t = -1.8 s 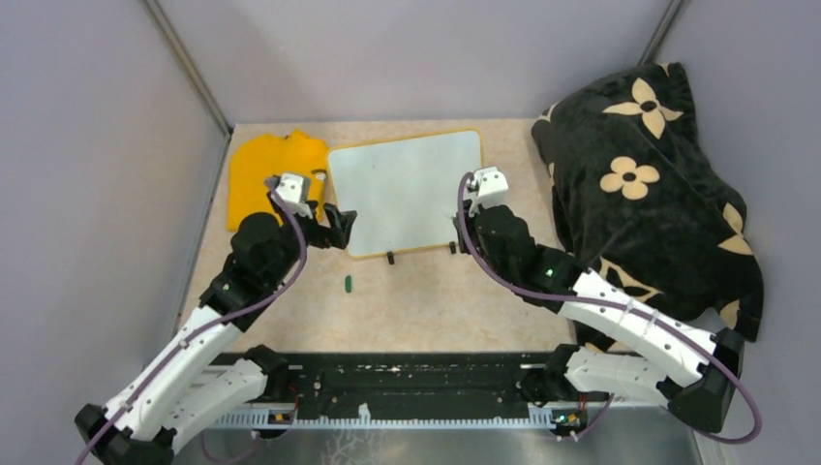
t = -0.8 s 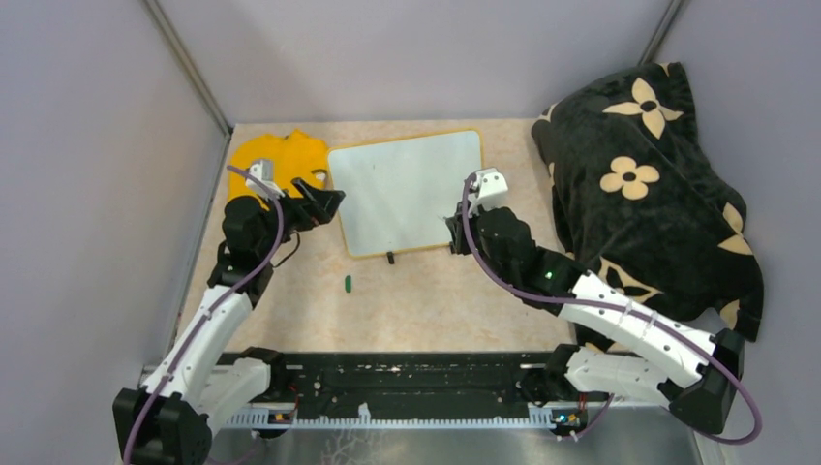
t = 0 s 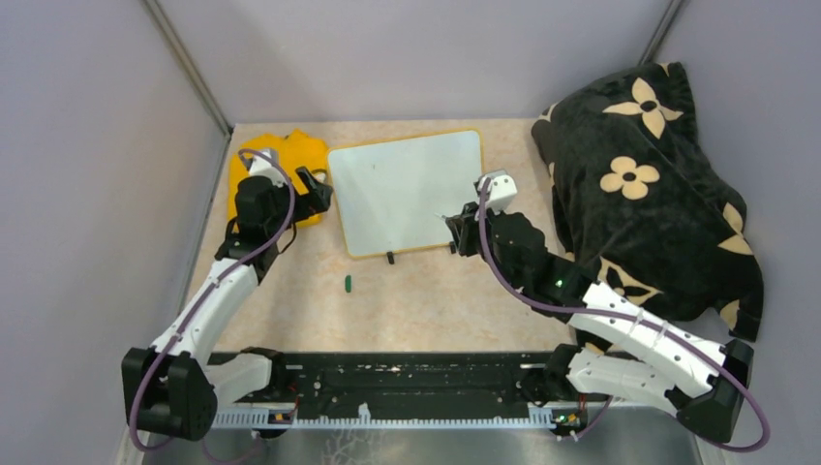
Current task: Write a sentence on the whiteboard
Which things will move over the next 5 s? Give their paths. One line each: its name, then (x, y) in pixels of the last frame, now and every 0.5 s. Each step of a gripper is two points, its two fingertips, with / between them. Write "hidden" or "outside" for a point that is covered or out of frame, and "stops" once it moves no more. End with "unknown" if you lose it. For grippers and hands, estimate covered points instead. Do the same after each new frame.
green whiteboard marker: (457, 222) (455, 225) (453, 227) (450, 230) (447, 232) (443, 236) (440, 238) (438, 239) stops
robot's left gripper: (297, 197)/(328, 188) (299, 203)/(329, 196) (318, 202)/(342, 202) (329, 218)/(346, 219) (343, 219)/(353, 223) (346, 222)/(354, 227) (346, 221)/(353, 226) (347, 224)/(352, 226) stops
robot's right gripper: (449, 218)/(453, 217) (450, 221)/(453, 220) (447, 223)/(451, 222) (444, 227)/(448, 225) (442, 230)/(445, 228) (438, 233)/(442, 231) (434, 235)/(437, 233) stops

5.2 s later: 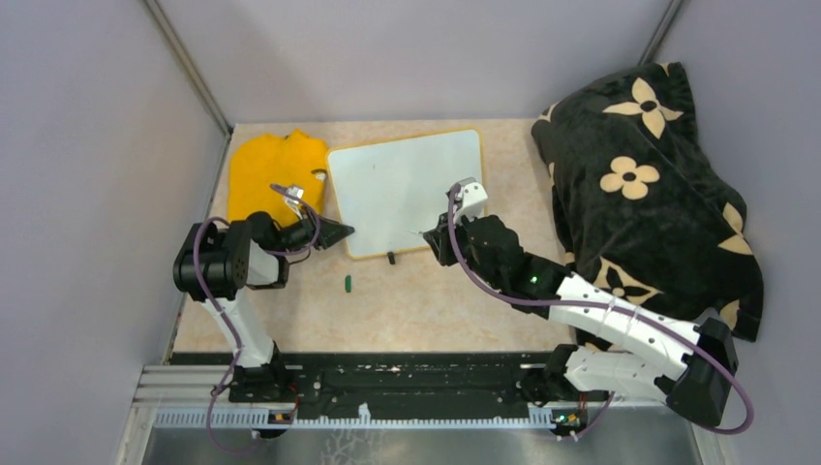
green whiteboard marker: (431, 236) (429, 234) (425, 228) (406, 193) (388, 189) (376, 191) (371, 191) (368, 190) hidden hidden hidden
robot's right gripper: (426, 233)/(430, 231) (426, 233)/(429, 231) (419, 225)/(423, 224) (398, 187)/(402, 186) (385, 187)/(388, 185) (372, 188)/(376, 187) (369, 185)/(373, 184) (363, 181)/(366, 180) (361, 184)/(365, 182) (360, 182)/(364, 180) (354, 184)/(358, 182)

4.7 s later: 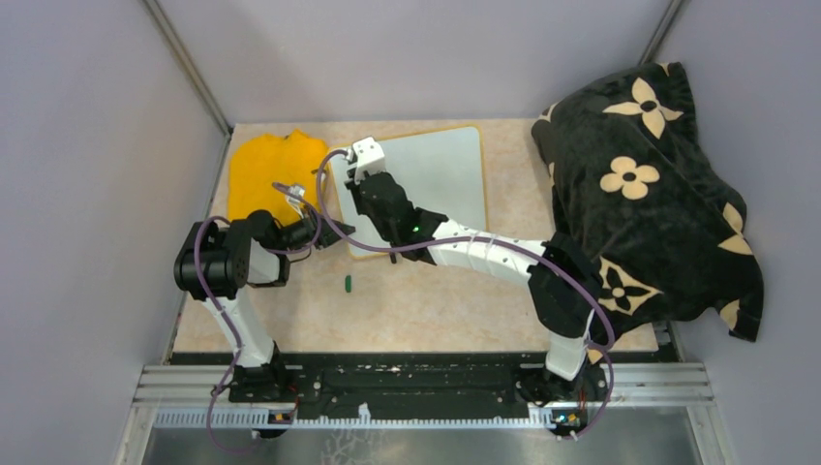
robot's right gripper: (355, 182)/(359, 180) (355, 187)/(359, 185) (361, 194)/(365, 192) (368, 195)/(371, 194) (363, 200)/(367, 198) (362, 203)/(365, 202) (373, 187)/(376, 186) (374, 190)/(377, 189) stops

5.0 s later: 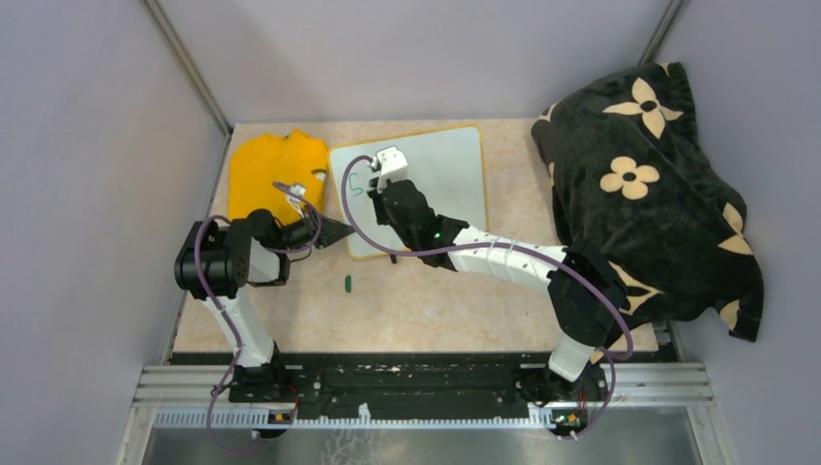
green whiteboard marker: (375, 194) (376, 198) (377, 194) (378, 189) (379, 188) (384, 192) (385, 192) (388, 190) (392, 188) (395, 190) (401, 190)
robot's right gripper: (375, 194)/(379, 192) (376, 199)/(379, 198) (376, 197)/(380, 196) (377, 189)/(381, 187) (378, 188)/(382, 187) (384, 193)/(387, 191) (384, 192)/(387, 191) (385, 186)/(388, 185) (388, 186)/(392, 185) (393, 191)/(397, 190) (399, 190)/(403, 189)

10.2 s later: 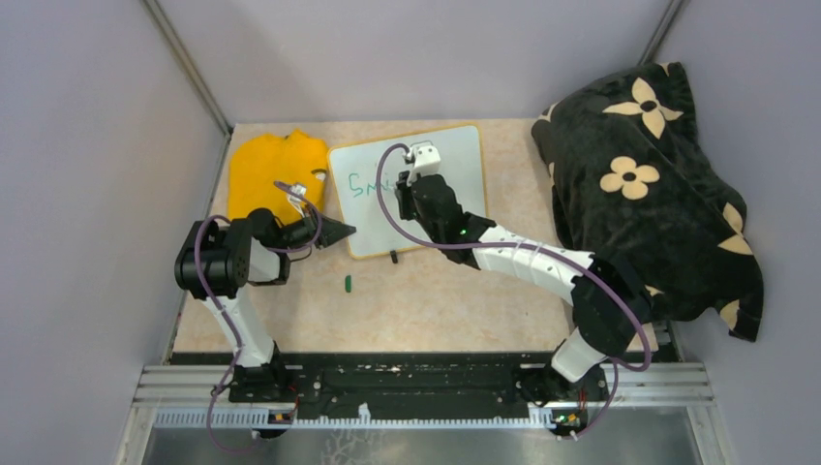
green whiteboard marker: (403, 190) (404, 179) (405, 168) (408, 175) (412, 182) (418, 187) (422, 188) (423, 185) (426, 183) stops
robot's right gripper: (398, 190)/(402, 189) (401, 177)/(405, 176) (401, 164)/(404, 164) (400, 167)/(404, 166) (408, 185)/(412, 184) (414, 192)/(418, 191) (416, 187)/(420, 186) (420, 184)/(423, 183) (422, 182)/(425, 182) (422, 177)/(425, 176) (418, 176)/(421, 175)

